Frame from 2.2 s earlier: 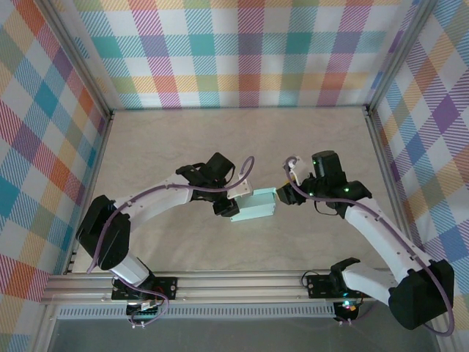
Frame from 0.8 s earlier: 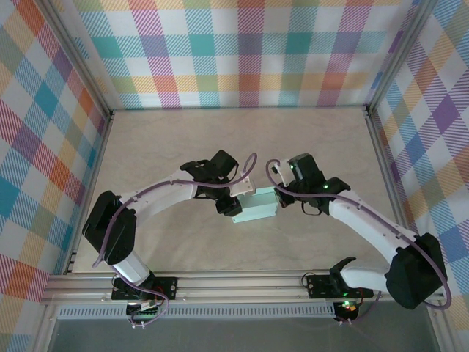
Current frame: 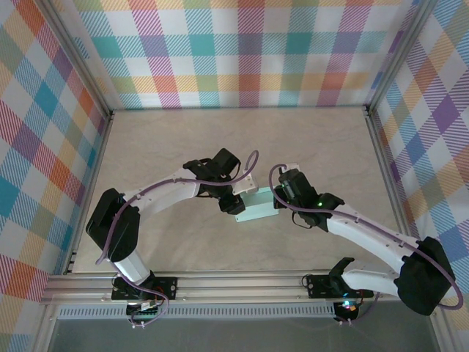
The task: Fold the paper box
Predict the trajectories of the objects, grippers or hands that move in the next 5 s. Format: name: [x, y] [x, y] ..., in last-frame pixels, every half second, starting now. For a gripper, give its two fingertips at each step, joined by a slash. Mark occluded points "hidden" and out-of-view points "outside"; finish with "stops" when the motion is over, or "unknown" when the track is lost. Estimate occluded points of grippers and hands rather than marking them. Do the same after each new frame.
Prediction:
robot's left gripper: [238, 199]/[242, 208] [239, 198]/[243, 208] [237, 197]/[244, 210] [237, 191]/[246, 207] [235, 195]/[239, 200] [235, 193]/[237, 194] [235, 189]/[238, 193] stops

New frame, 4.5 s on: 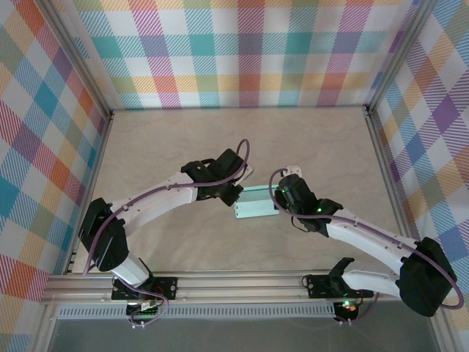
robot's left gripper: [232, 189]/[235, 191] [232, 190]/[235, 193] [233, 193]/[233, 193] [236, 191]/[236, 191] [238, 190]/[238, 190] [241, 187]/[241, 187] [243, 188]/[243, 188] [244, 186]/[244, 186] [244, 190]/[244, 190] stops

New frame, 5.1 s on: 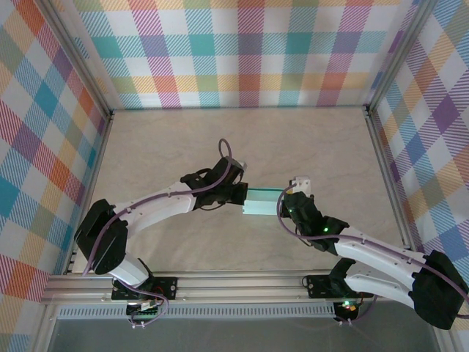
robot's left gripper: [244, 194]/[244, 194] [244, 195]/[244, 195] [246, 196]/[246, 196] [245, 196]/[246, 196] [242, 200]/[251, 202] [236, 195]/[259, 199] [238, 194]/[247, 190] [241, 195]/[247, 193] [241, 194]/[247, 192] [240, 193]/[247, 191] [235, 195]/[247, 191]
robot's right gripper: [288, 193]/[288, 193] [287, 195]/[288, 195] [275, 174]/[298, 176] [279, 187]/[297, 196] [277, 189]/[294, 198] [277, 189]/[294, 199] [275, 189]/[292, 198] [273, 189]/[290, 199] [276, 183]/[290, 193] [284, 194]/[288, 198] [285, 194]/[288, 197]

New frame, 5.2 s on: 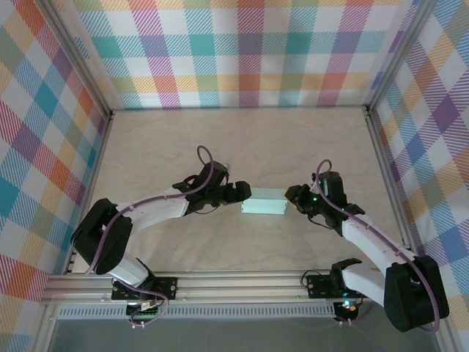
mint green paper box: [265, 201] [265, 200] [266, 198] [266, 196] [267, 194] [267, 188] stops
robot's left gripper: [230, 197]/[248, 193] [235, 196]/[244, 194] [239, 194]/[246, 192] [240, 193]/[247, 191] [244, 191]/[247, 190] [246, 186]/[247, 186] [236, 185]/[250, 183] [214, 179]/[238, 176] [186, 197]/[210, 193] [187, 200]/[211, 196] [187, 201]/[211, 198]
robot's right gripper: [285, 194]/[288, 198] [285, 194]/[288, 198] [284, 191]/[289, 196] [289, 192]/[289, 192] [287, 190]/[289, 191] [289, 186]/[289, 186] [284, 179]/[295, 185] [278, 174]/[297, 168] [265, 190]/[274, 171] [266, 191]/[270, 179] [268, 190]/[271, 182]

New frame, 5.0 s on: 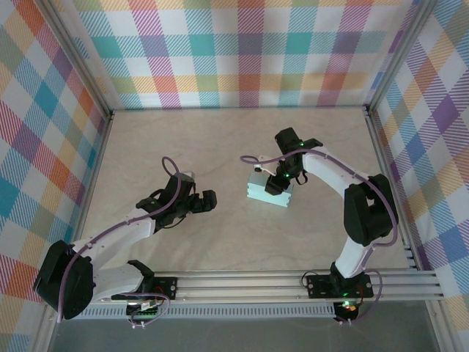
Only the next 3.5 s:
mint green paper box: [270, 189] [260, 175] [232, 170] [234, 167] stops
robot's left gripper: [187, 201]/[211, 197] [187, 201]/[211, 197] [175, 209]/[197, 199] [174, 209]/[196, 199] [174, 207]/[196, 197] [160, 180]/[186, 177] [146, 175]/[172, 173] [151, 179]/[174, 177]
robot's right gripper: [268, 190]/[271, 182] [256, 175]/[259, 165] [232, 173]/[232, 164] [233, 177]/[234, 155] [236, 186]/[237, 162] [254, 172]/[269, 148] [311, 173]/[336, 170] [308, 174]/[331, 173]

